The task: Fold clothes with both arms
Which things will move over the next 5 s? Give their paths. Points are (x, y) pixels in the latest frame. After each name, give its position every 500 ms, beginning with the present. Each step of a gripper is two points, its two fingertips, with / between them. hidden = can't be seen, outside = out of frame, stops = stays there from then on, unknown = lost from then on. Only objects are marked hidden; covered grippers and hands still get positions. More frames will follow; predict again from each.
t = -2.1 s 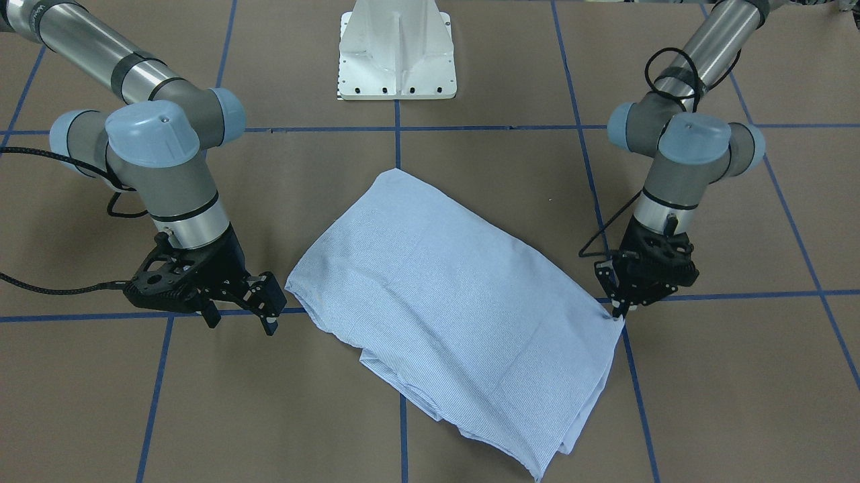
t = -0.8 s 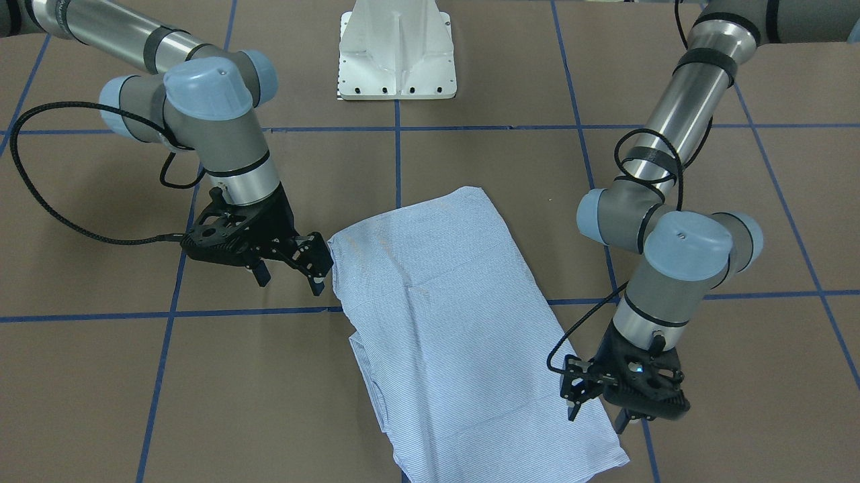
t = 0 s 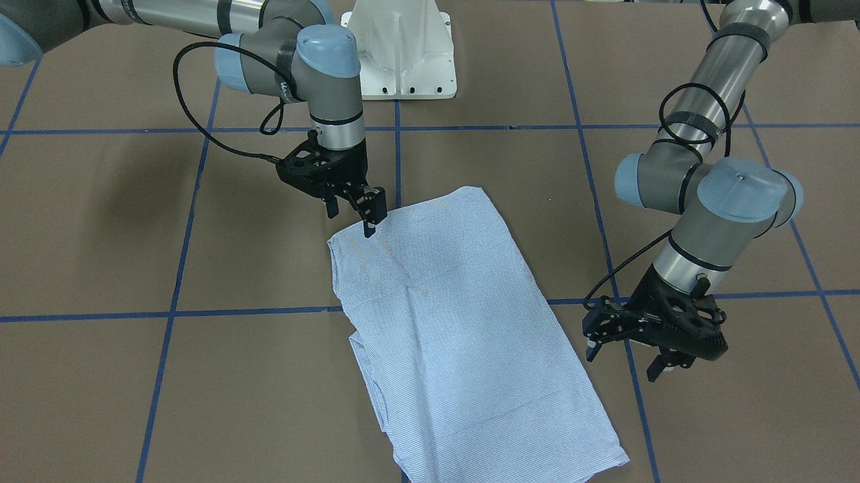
robot's left gripper: (646, 377)/(590, 359) (646, 376)/(590, 357) (646, 376)/(590, 357) (647, 376)/(591, 357) (648, 375)/(592, 357) (648, 375)/(593, 357) (640, 368)/(585, 349) (564, 260)/(519, 240) (533, 208)/(495, 198) (511, 195)/(479, 191) (501, 191)/(471, 187)
robot's right gripper: (368, 236)/(334, 218) (376, 241)/(345, 223) (376, 246)/(345, 228) (373, 248)/(349, 234) (380, 252)/(360, 240) (381, 249)/(374, 244) (384, 243)/(382, 242) (393, 234)/(391, 233) stops

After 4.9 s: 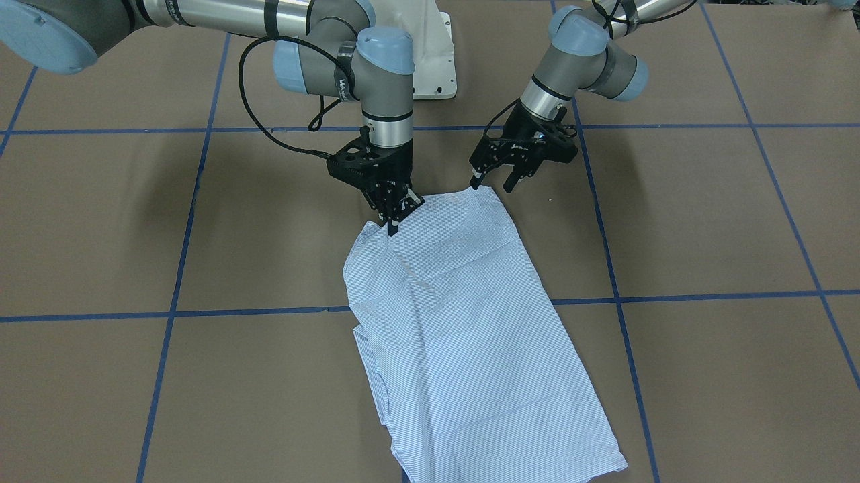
light blue striped shirt: (473, 354) (473, 354) (473, 354) (454, 329) (419, 281) (406, 251) (392, 222) (394, 230) (397, 243) (399, 251) (399, 251)
robot's left gripper: (504, 192)/(473, 188) (492, 192)/(468, 189) (476, 191)/(475, 190) (469, 181)/(468, 181) (454, 110)/(453, 110) (459, 55)/(459, 55) (451, 115)/(451, 115) (465, 177)/(465, 177) (476, 253)/(476, 253) (490, 280)/(489, 280) (507, 287)/(485, 287)
robot's right gripper: (391, 234)/(389, 233) (392, 232)/(390, 231) (391, 232)/(389, 231) (381, 229)/(379, 228) (344, 146)/(342, 146) (317, 82)/(315, 81) (337, 144)/(335, 143) (356, 214)/(353, 214) (366, 264)/(363, 263) (370, 283)/(367, 282) (395, 291)/(364, 282)

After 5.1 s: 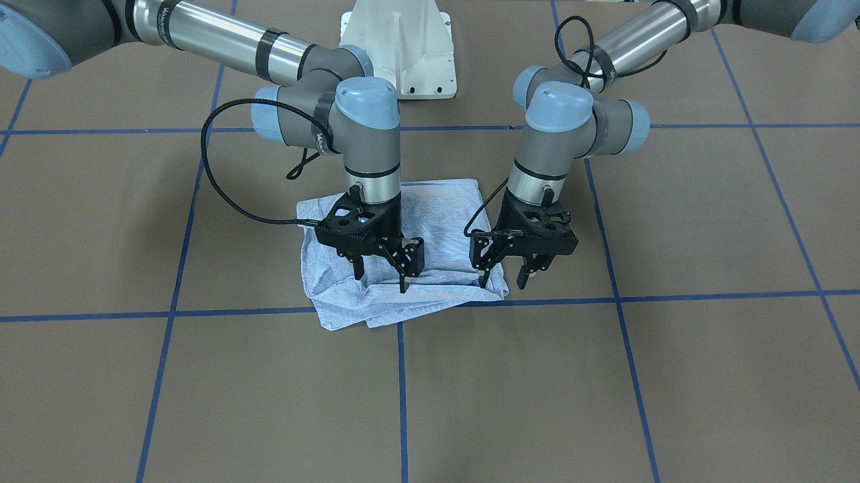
robot's left gripper: (517, 288)/(486, 286) (618, 279)/(564, 262) (801, 271)/(735, 247) outside outside outside outside outside outside outside outside
robot's right gripper: (401, 291)/(361, 279) (362, 284)/(313, 275) (192, 267)/(131, 267) outside outside outside outside outside stops

